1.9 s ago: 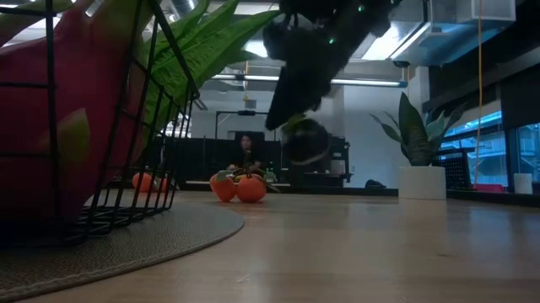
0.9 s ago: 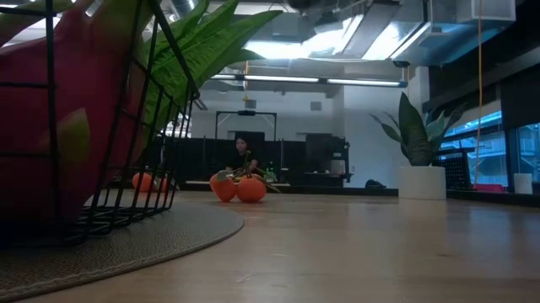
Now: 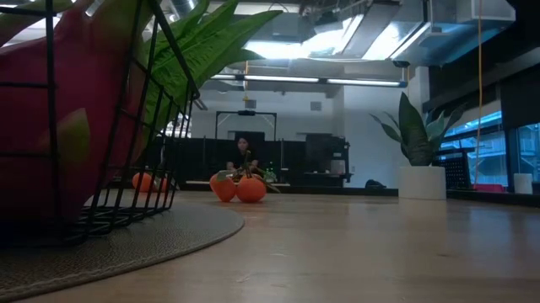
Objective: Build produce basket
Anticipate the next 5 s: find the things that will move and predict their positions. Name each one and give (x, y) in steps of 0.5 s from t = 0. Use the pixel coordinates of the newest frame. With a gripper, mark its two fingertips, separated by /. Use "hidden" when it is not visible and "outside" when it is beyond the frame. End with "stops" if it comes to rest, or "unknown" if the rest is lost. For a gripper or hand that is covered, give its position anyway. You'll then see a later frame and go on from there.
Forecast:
robot's left gripper: (135, 24)/(136, 21) (124, 15)/(125, 11) (121, 14)/(121, 10) (121, 14)/(121, 10) (119, 15)/(119, 11) (119, 15)/(119, 11) (119, 16)/(121, 11) (124, 18)/(127, 14) stops
robot's right gripper: outside outside outside outside outside outside outside (298, 72)/(291, 76) (269, 133)/(264, 136) (253, 151)/(247, 152) (253, 166)/(246, 166)

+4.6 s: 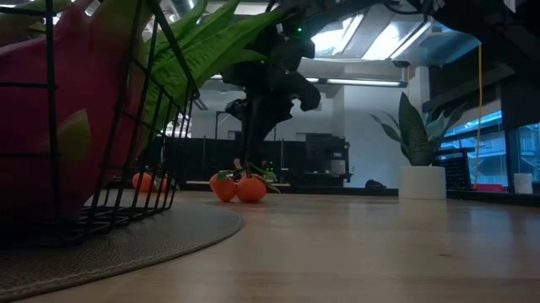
tangerine cluster with leaves: (241, 185) (246, 184) (250, 184) (271, 164) (284, 108) (280, 66) hidden hidden hidden hidden hidden
robot's left gripper: (125, 19)/(129, 15) (125, 20)/(129, 15) (125, 19)/(129, 15) (124, 20)/(128, 15) (122, 20)/(126, 16) (118, 23)/(122, 19) (112, 25)/(116, 22) (113, 25)/(116, 21) (113, 25)/(117, 22) (107, 25)/(109, 21) outside
robot's right gripper: (250, 150)/(244, 151) (251, 169)/(246, 168) (243, 165)/(242, 165) (260, 150)/(260, 150) (276, 93)/(276, 93) (262, 37)/(262, 37) outside outside outside outside outside

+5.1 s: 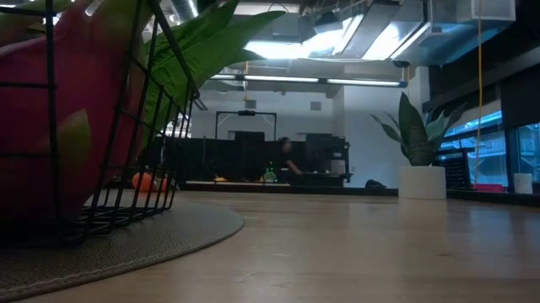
robot's left gripper: outside outside outside outside outside outside outside outside outside outside (73, 49)/(81, 47)
robot's right gripper: outside outside outside outside outside outside outside outside outside outside outside/(247, 2)

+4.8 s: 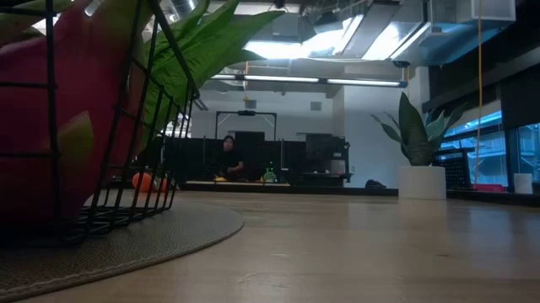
tangerine cluster with leaves: (151, 182) (151, 182) (151, 182) (151, 182) (151, 182) (151, 182) (148, 167) (124, 96) (82, 12) (30, 33) hidden
robot's left gripper: (15, 37)/(23, 34) (123, 69)/(131, 67) (156, 110)/(163, 109) (168, 149)/(173, 149) (164, 161)/(169, 163) (166, 165)/(169, 167) (164, 159)/(164, 159) (150, 109)/(150, 109) (115, 43)/(115, 43) (45, 0)/(45, 0) outside
robot's right gripper: outside (267, 16)/(267, 23) (271, 21)/(270, 28) (270, 24)/(271, 31) (270, 26)/(271, 32) (270, 27)/(271, 33) (270, 27)/(271, 34) (271, 26)/(271, 33) (271, 20)/(271, 27) (280, 6)/(276, 15) (279, 4)/(276, 14)

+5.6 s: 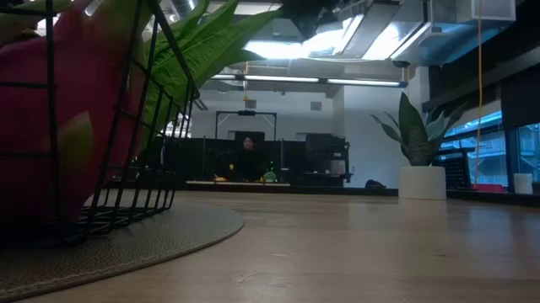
robot's left gripper: outside outside (49, 20)/(44, 9) outside outside outside outside outside outside outside outside
robot's right gripper: (280, 2)/(276, 12) outside outside outside outside outside outside outside outside outside outside

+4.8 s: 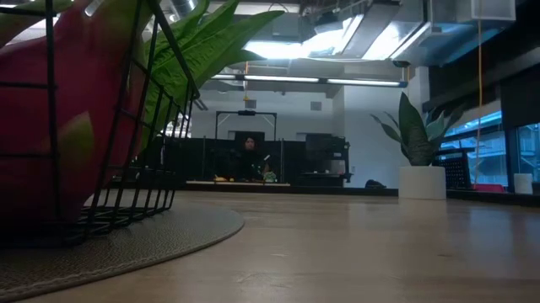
robot's right gripper: outside outside outside outside outside outside (150, 21)/(151, 25) (152, 16)/(157, 33) outside outside outside

